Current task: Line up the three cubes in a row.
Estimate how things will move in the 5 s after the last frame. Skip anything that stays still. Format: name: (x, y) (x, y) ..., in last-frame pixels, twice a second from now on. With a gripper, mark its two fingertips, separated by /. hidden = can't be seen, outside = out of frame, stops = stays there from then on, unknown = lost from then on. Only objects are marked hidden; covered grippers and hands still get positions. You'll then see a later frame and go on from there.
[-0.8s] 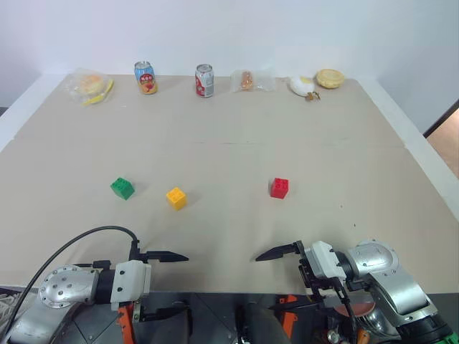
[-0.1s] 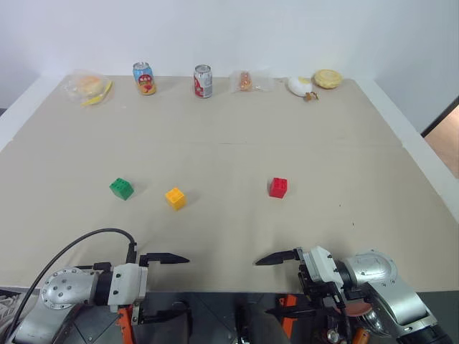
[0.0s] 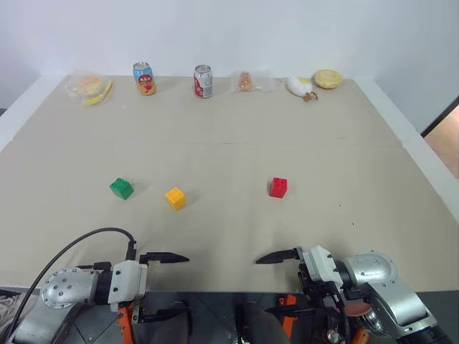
red cube: (278, 188) (278, 188) (279, 187) (280, 185) (276, 187) (263, 218) (255, 231) (254, 225) (251, 221) stops
left gripper: (190, 259)/(189, 309) (190, 188)/(208, 220) (195, 162)/(220, 187) (203, 166)/(227, 193) (208, 175)/(228, 203) (204, 196)/(216, 231) (202, 207)/(211, 247) (203, 208)/(211, 247) (199, 202)/(209, 239) (132, 180)/(154, 201) (108, 178)/(134, 190)
right gripper: (255, 262)/(263, 310) (266, 193)/(287, 213) (271, 170)/(294, 176) (271, 177)/(291, 180) (264, 186)/(282, 187) (249, 215)/(256, 228) (240, 228)/(243, 244) (240, 221)/(242, 237) (236, 204)/(239, 238) (211, 169)/(209, 204) (201, 153)/(195, 187)

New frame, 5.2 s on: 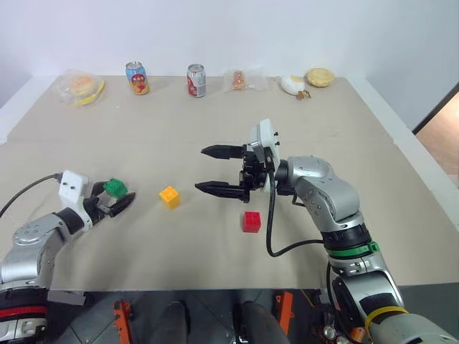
green cube: (115, 188) (118, 187) (181, 185) (199, 218) (203, 218) stops
yellow cube: (172, 197) (172, 197) (172, 197) hidden (172, 197) (172, 197) hidden (172, 197) (169, 196) (166, 200) (162, 219)
left gripper: (110, 182)/(136, 193) (113, 186)/(132, 188) (175, 180)/(193, 193) (196, 211)/(208, 227) (202, 210)/(212, 228) (212, 211)/(213, 233) (221, 186)/(227, 219) (156, 164)/(177, 180) (165, 188)/(183, 203) (162, 196)/(179, 206) (161, 212)/(172, 230)
right gripper: (200, 151)/(194, 185) (202, 154)/(196, 189) (237, 170)/(238, 207) (247, 178)/(246, 215) (251, 181)/(250, 218) (252, 183)/(251, 219) (255, 175)/(252, 211) (242, 163)/(237, 199) (240, 162)/(236, 198) (240, 169)/(238, 206) (237, 180)/(239, 219)

